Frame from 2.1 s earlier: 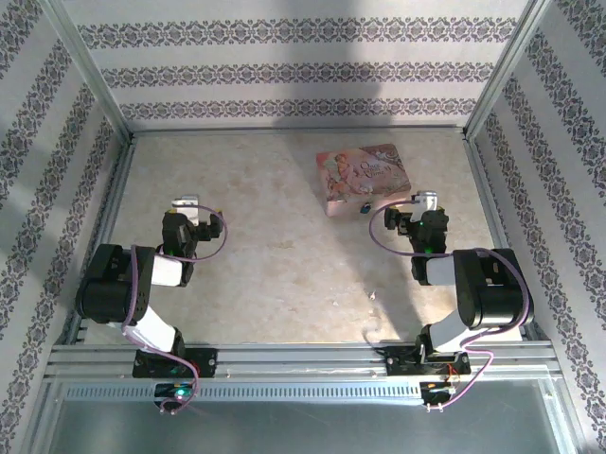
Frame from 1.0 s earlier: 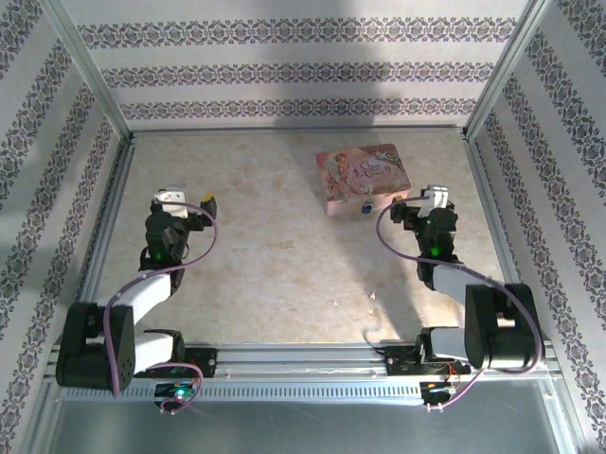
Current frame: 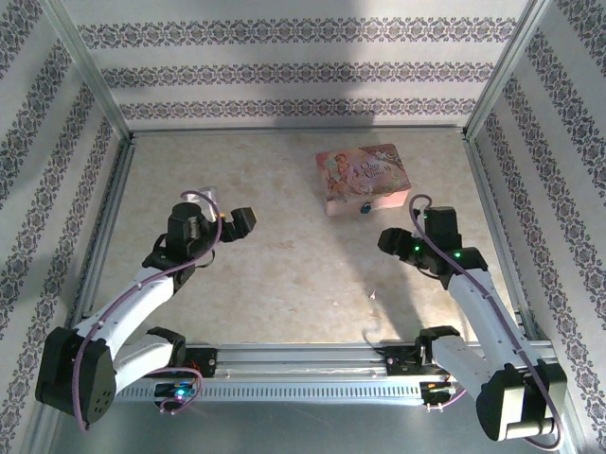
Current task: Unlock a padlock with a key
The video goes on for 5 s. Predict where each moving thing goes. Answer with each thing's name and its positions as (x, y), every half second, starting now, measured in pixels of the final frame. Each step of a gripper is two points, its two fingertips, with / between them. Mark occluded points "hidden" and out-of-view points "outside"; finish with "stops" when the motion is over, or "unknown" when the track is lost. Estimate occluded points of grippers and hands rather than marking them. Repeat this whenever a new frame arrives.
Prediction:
small silver key: (372, 296) (372, 296) (372, 296) (372, 296) (372, 296) hidden hidden hidden (336, 228) (324, 226) (315, 225)
robot's left gripper: (226, 215)/(252, 210) (245, 224)/(270, 220) (245, 223)/(270, 219) (245, 223)/(271, 219) (244, 223)/(270, 218) (244, 222)/(270, 218) (242, 220)/(269, 216) (244, 211)/(270, 211) (284, 187)/(294, 200) (305, 210)/(309, 220) (316, 216)/(318, 226)
robot's right gripper: (382, 239)/(400, 247) (368, 284)/(382, 290) (371, 292)/(379, 296) (369, 292)/(375, 295) (371, 292)/(378, 295) (371, 294)/(377, 296) (371, 293)/(373, 294) (364, 274)/(364, 274) (337, 229)/(337, 229) (322, 228)/(322, 228) (316, 231)/(316, 231)

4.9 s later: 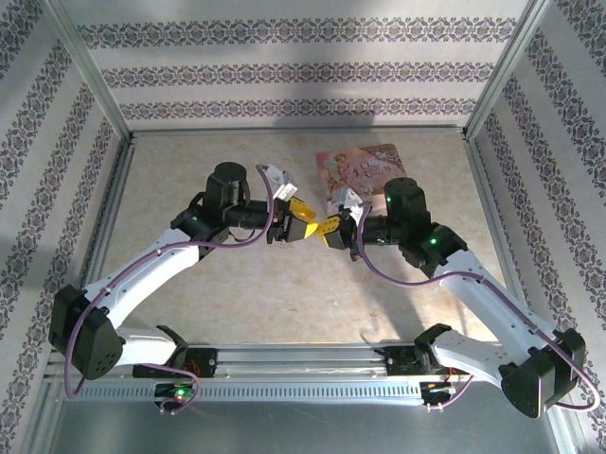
small silver key: (314, 225) (315, 223) (314, 223) (314, 224) (313, 224) (312, 224) (312, 224) (312, 224) (323, 228) (340, 231) (350, 236)
robot's left gripper: (315, 215)/(317, 225) (317, 219)/(318, 223) (315, 220)/(316, 220) (314, 216)/(314, 217) (314, 216)/(314, 216) (314, 215)/(314, 215) (314, 215)/(314, 215) (313, 214)/(314, 216) (280, 184)/(302, 204) (286, 194)/(313, 196) (311, 194)/(335, 189)
robot's right gripper: (316, 232)/(316, 232) (315, 226)/(315, 226) (315, 229)/(318, 218) (317, 236)/(322, 222) (312, 230)/(315, 222) (312, 229)/(314, 224) (312, 228)/(313, 226) (313, 227)/(313, 227) (323, 232)/(323, 232) (342, 234)/(342, 234) (353, 242)/(353, 242)

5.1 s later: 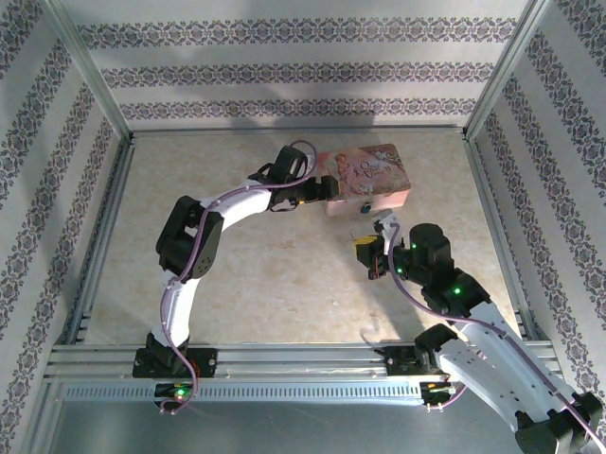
pink illustrated tin box: (364, 180) (363, 180) (342, 187) (323, 196) stops
small silver key: (352, 237) (354, 239) (352, 242) (350, 243) (349, 238) (345, 219) (340, 207) stops
small blue padlock: (365, 208) (368, 207) (334, 218) (307, 221) (306, 224) (305, 223) (306, 223) (306, 223) hidden hidden hidden
robot's left gripper: (313, 194)/(337, 189) (312, 196)/(334, 191) (282, 200)/(304, 193) (259, 199)/(280, 190) (246, 201)/(270, 195) (254, 219)/(271, 219) (288, 233)/(302, 235) (298, 228)/(311, 229) (302, 220)/(315, 223) stops
robot's right gripper: (354, 243)/(354, 243) (356, 245)/(356, 245) (354, 247)/(354, 247) (352, 248)/(352, 248) (348, 245)/(348, 245) (343, 223)/(343, 223) (339, 211)/(339, 211) stops

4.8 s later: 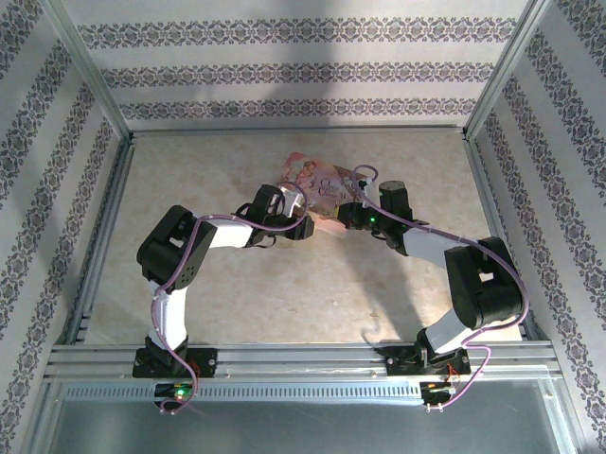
small silver key: (336, 207) (336, 207) (336, 207) (335, 207) (342, 215) hidden hidden hidden (312, 233) (310, 231) (309, 230)
robot's right gripper: (336, 210)/(336, 210) (336, 210)/(336, 210) (335, 210)/(335, 210) (335, 210)/(335, 210) (341, 215)/(341, 215) (332, 245)/(332, 245) (322, 262)/(322, 262) (321, 251)/(321, 251) (319, 248)/(319, 248) (318, 244)/(318, 244) (318, 242)/(318, 242)

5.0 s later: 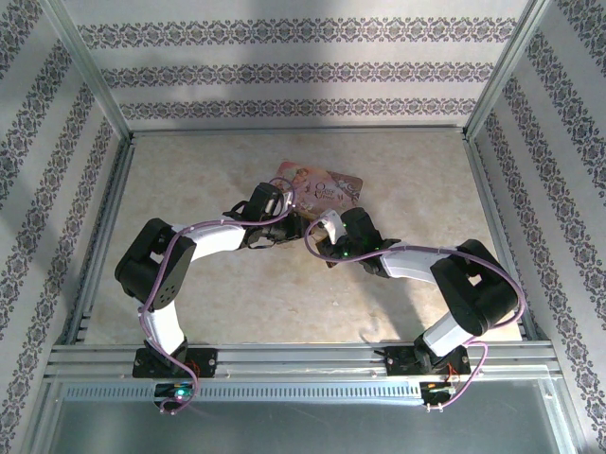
robot's left gripper: (309, 231)/(313, 230) (309, 231)/(313, 229) (309, 231)/(313, 229) (309, 230)/(313, 228) (309, 229)/(313, 228) (308, 228)/(312, 227) (309, 229)/(313, 227) (309, 228)/(313, 227) (309, 233)/(315, 231) (297, 237)/(308, 233) (276, 241)/(286, 235)

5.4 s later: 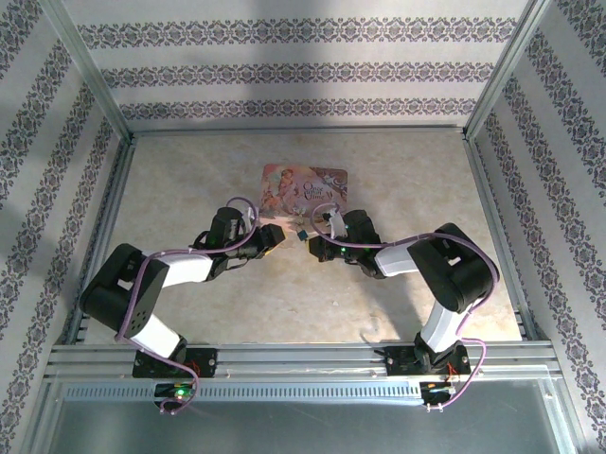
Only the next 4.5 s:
robot's left gripper: (279, 240)/(287, 234) (284, 242)/(291, 234) (295, 237)/(301, 230) (300, 235)/(305, 229) (302, 232)/(306, 226) (299, 236)/(303, 229) (293, 242)/(297, 233) (297, 240)/(300, 232) stops

